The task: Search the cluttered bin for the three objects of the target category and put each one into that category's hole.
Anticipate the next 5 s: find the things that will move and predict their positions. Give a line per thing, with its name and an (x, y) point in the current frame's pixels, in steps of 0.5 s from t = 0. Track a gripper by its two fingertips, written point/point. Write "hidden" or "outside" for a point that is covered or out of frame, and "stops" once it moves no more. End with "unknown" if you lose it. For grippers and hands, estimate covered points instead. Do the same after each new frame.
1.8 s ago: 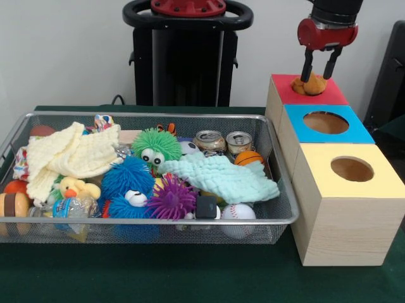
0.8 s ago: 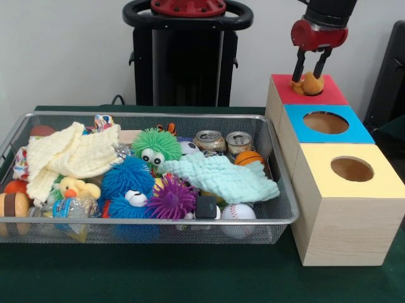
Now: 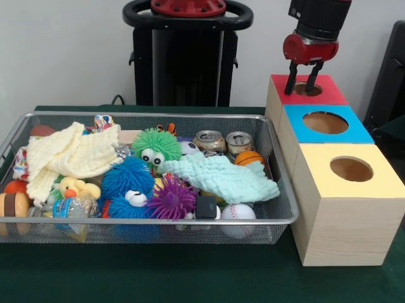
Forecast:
gripper: (303, 90)/(290, 92) (303, 90)/(290, 92) (302, 89)/(288, 91) (297, 88)/(281, 89) (293, 82)/(276, 83) (291, 89)/(274, 91) (284, 106)/(265, 108) (278, 116)/(259, 120) (280, 120)/(260, 125) (278, 119)/(259, 124) (269, 121)/(249, 126)

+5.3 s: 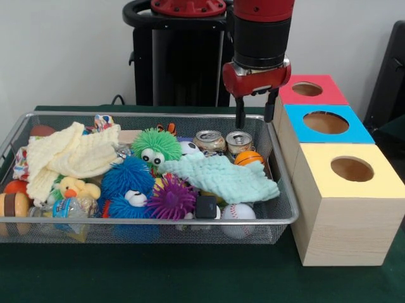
gripper: (264, 121)/(244, 127) (260, 121)/(241, 127) (257, 125)/(237, 131) (247, 130)/(227, 137) (235, 125)/(213, 132) (229, 119)/(207, 125) (229, 129)/(208, 137) (220, 141)/(199, 149) (202, 148)/(180, 155) (178, 140)/(154, 146) (133, 113)/(105, 116)

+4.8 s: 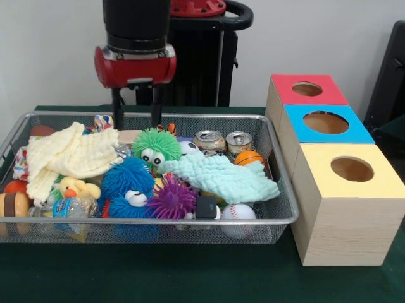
gripper: (149, 125)/(122, 129) (114, 94)/(86, 95) (114, 78)/(88, 79) (123, 70)/(98, 71) (132, 69)/(110, 70) (143, 74)/(121, 76) (150, 80)/(130, 82) (149, 89)/(130, 92) (152, 96)/(134, 99) (161, 101)/(145, 104) (167, 103)/(152, 107)

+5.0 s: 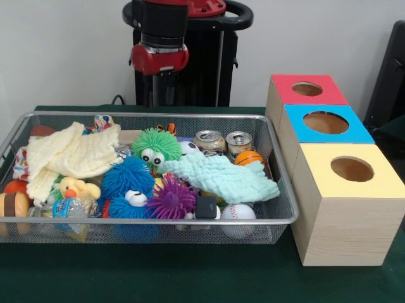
gripper: (167, 103)/(152, 107) (169, 104)/(153, 108) (170, 105)/(155, 109) (169, 105)/(155, 109) (171, 105)/(157, 110) (173, 105)/(159, 110) (173, 106)/(159, 111) (169, 106)/(154, 110) (172, 107)/(156, 111) (181, 108)/(165, 112) (187, 110)/(171, 115)

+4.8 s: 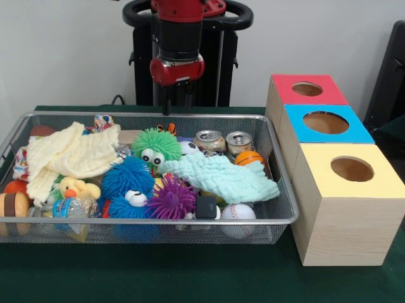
gripper: (185, 109)/(170, 113) (188, 111)/(172, 116) (192, 113)/(177, 118) (192, 113)/(176, 119) (192, 114)/(176, 119) (192, 114)/(176, 119) (196, 117)/(179, 123) (201, 118)/(185, 124) (201, 118)/(185, 124) (198, 121)/(181, 127) (194, 126)/(177, 132)

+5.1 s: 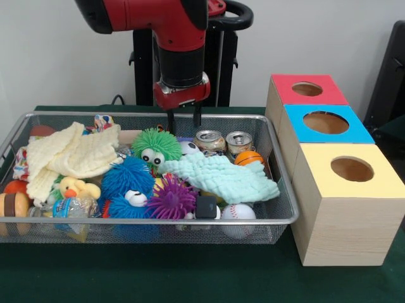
gripper: (194, 126)/(177, 132) (190, 126)/(172, 132) (174, 121)/(156, 125) (157, 116)/(138, 119) (148, 114)/(129, 116) (149, 113)/(131, 115) (150, 114)/(132, 115) (149, 114)/(131, 114) (149, 119)/(131, 119) (157, 131)/(139, 132) (156, 133)/(138, 132)

